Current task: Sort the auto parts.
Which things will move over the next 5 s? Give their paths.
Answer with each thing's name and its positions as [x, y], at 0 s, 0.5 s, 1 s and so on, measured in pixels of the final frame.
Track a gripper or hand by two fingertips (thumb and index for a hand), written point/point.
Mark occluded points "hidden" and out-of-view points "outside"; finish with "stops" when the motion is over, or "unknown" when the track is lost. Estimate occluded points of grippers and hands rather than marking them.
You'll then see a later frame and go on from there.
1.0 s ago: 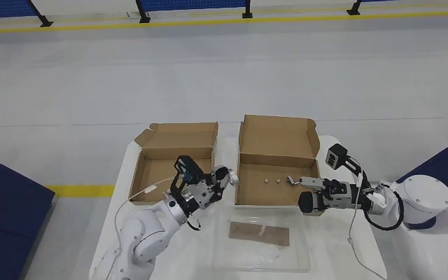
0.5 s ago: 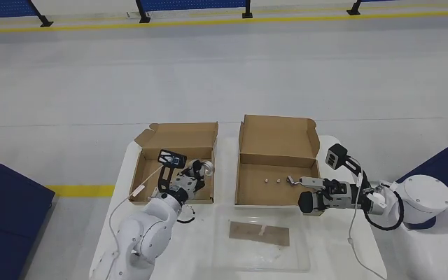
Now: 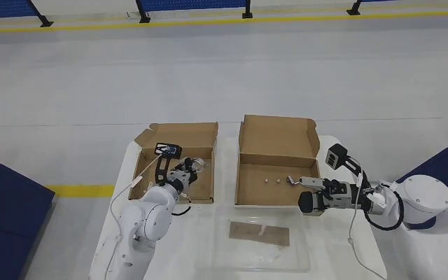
silver metal bearing ring: [197, 164] [190, 163] [188, 162] [183, 164] [182, 169] [181, 176] [182, 177] [183, 178] [183, 178] [183, 178] hidden
robot's left gripper: [194, 161]/[195, 162] [186, 162]/[187, 162] [185, 158]/[186, 158] [179, 164]/[180, 164] [178, 168]/[179, 168] [177, 175]/[178, 175] [176, 179]/[178, 179] [170, 176]/[184, 176] [161, 164]/[194, 163] [165, 161]/[200, 159] [175, 165]/[207, 156]

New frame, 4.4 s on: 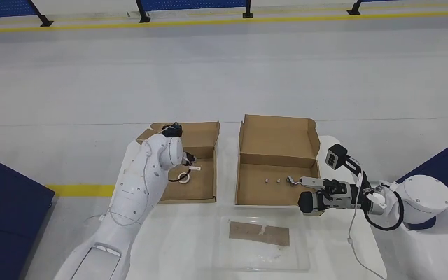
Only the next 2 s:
robot's left gripper: [165, 161]/[200, 159] [172, 163]/[205, 156] [187, 178]/[211, 163] [199, 182]/[213, 167] [203, 182]/[213, 168]

